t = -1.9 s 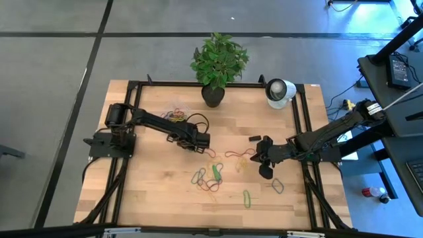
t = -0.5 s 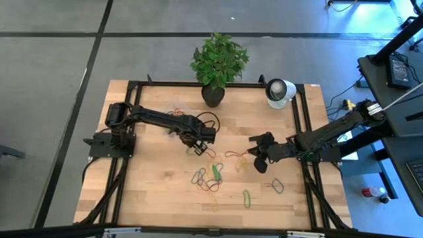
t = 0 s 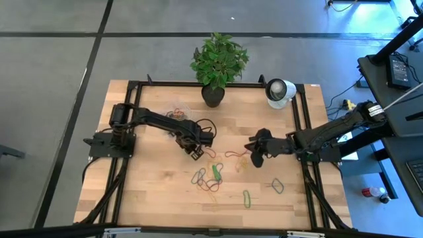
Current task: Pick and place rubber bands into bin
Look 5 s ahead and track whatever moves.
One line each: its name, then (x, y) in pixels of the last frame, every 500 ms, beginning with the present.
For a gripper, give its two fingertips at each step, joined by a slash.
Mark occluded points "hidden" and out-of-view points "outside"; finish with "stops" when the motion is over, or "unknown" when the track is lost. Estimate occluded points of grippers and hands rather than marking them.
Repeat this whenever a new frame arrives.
robot's left gripper: (184, 145)/(187, 148) (188, 149)/(190, 151) (190, 138)/(190, 138) (170, 111)/(170, 111) (165, 118)/(169, 120) (191, 119)/(194, 121) (202, 158)/(202, 158) (198, 176)/(198, 176) (192, 184)/(192, 184) (178, 185)/(178, 185) (173, 177)/(173, 177)
robot's right gripper: (245, 147)/(245, 147) (244, 147)/(244, 146) (243, 147)/(244, 146) (243, 146)/(243, 146) (243, 146)/(243, 146) (243, 146)/(243, 146) (242, 146)/(242, 146) (237, 151)/(238, 148) (237, 158)/(239, 152) (232, 151)/(232, 151) (189, 126)/(189, 126)

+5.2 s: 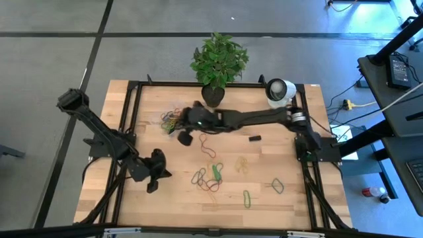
blue-gray rubber band: (198, 176) (198, 176) (198, 176) (198, 176) hidden hidden hidden hidden hidden hidden (163, 121)
robot's left gripper: (172, 176)/(172, 176) (168, 178)/(168, 178) (173, 177)/(173, 177) (192, 182)/(192, 182) (199, 174)/(199, 175) (198, 173)/(198, 175) (207, 172)/(207, 172) (206, 153)/(206, 153) (176, 116)/(176, 116) (163, 119)/(163, 119) (156, 107)/(156, 107)
robot's right gripper: (177, 120)/(177, 120) (176, 120)/(178, 116) (196, 126)/(198, 121) (228, 155)/(228, 154) (252, 172)/(253, 172) (256, 174)/(256, 173) (256, 174)/(256, 173) (256, 174)/(256, 173) (255, 170)/(255, 170) (250, 154)/(250, 153) (245, 140)/(245, 139)

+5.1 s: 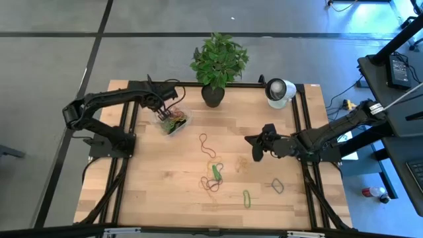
bright green rubber band bundle: (216, 173) (216, 173) (216, 173) (216, 173) (216, 173) hidden (216, 173) (216, 173) (217, 173) hidden (177, 121)
robot's left gripper: (156, 105)/(156, 105) (164, 120)/(164, 120) (167, 116)/(169, 120) (198, 122)/(198, 122) (218, 151)/(218, 151) (232, 165)/(232, 165) (223, 165)/(223, 166) (216, 163)/(216, 170) (215, 167)/(215, 169) (213, 160)/(213, 160) (188, 126)/(188, 126)
robot's right gripper: (245, 138)/(245, 138) (244, 137)/(245, 137) (244, 134)/(245, 134) (245, 141)/(245, 141) (259, 147)/(259, 147) (266, 155)/(266, 155) stops

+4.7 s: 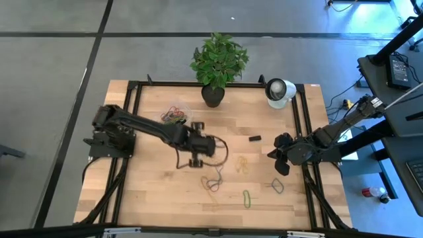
bright green rubber band bundle: hidden (177, 121) (172, 114) hidden hidden hidden hidden (174, 111) stops
blue-gray rubber band: (278, 186) (278, 186) (278, 186) (278, 186) (278, 186) hidden hidden hidden hidden (217, 139) (189, 127)
robot's left gripper: (205, 145)/(205, 145) (179, 115)/(179, 115) (175, 103)/(176, 104) (174, 102)/(177, 106) (186, 115)/(187, 117) (193, 126)/(193, 126) (194, 137)/(194, 137) (192, 144)/(192, 144) (182, 138)/(182, 138) (170, 134)/(170, 134) (167, 136)/(167, 136)
robot's right gripper: (268, 156)/(268, 156) (264, 154)/(264, 154) (259, 148)/(260, 148) (256, 144)/(256, 144) (262, 141)/(262, 141) (272, 159)/(272, 159) (280, 172)/(280, 171) (277, 183)/(276, 179) (275, 180)/(275, 180) (236, 151)/(236, 151) (186, 119)/(187, 119)

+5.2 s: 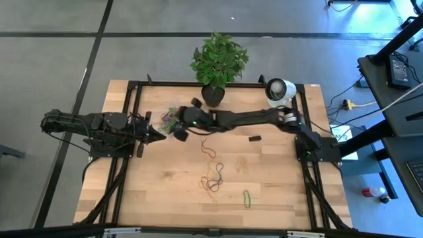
black rubber band bundle: (255, 138) (255, 138) (255, 138) (255, 138) hidden hidden (223, 120) hidden hidden hidden (178, 111)
robot's left gripper: (167, 138)/(167, 138) (166, 140)/(166, 140) (167, 138)/(167, 138) (167, 136)/(167, 136) (167, 128)/(167, 128) (167, 126)/(167, 126) (167, 123)/(167, 123) (166, 120)/(166, 120) (166, 120)/(166, 120) (166, 119)/(167, 121) (172, 122)/(173, 126)
robot's right gripper: (175, 115)/(176, 114) (174, 114)/(178, 108) (202, 123)/(205, 116) (240, 130)/(245, 125) (249, 138)/(261, 132) (253, 140)/(255, 139) (228, 124)/(228, 124) (188, 116)/(188, 116) (170, 113)/(172, 110) (182, 120)/(186, 114) (209, 134)/(210, 134)

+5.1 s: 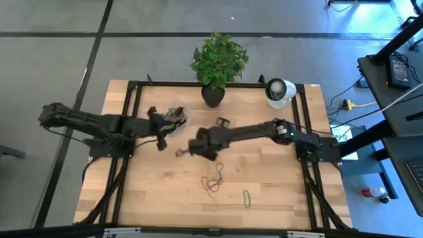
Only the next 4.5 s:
robot's left gripper: (175, 124)/(176, 128) (196, 134)/(198, 141) (207, 140)/(211, 144) (200, 143)/(205, 145) (203, 147)/(203, 147) (204, 128)/(204, 128) (202, 143)/(205, 145) (200, 147)/(202, 147) (205, 143)/(205, 143) (200, 122)/(200, 122)
robot's right gripper: (216, 136)/(216, 136) (249, 152)/(249, 152) (259, 155)/(259, 155) (260, 155)/(260, 155) (259, 155)/(259, 155) (257, 155)/(257, 154) stops

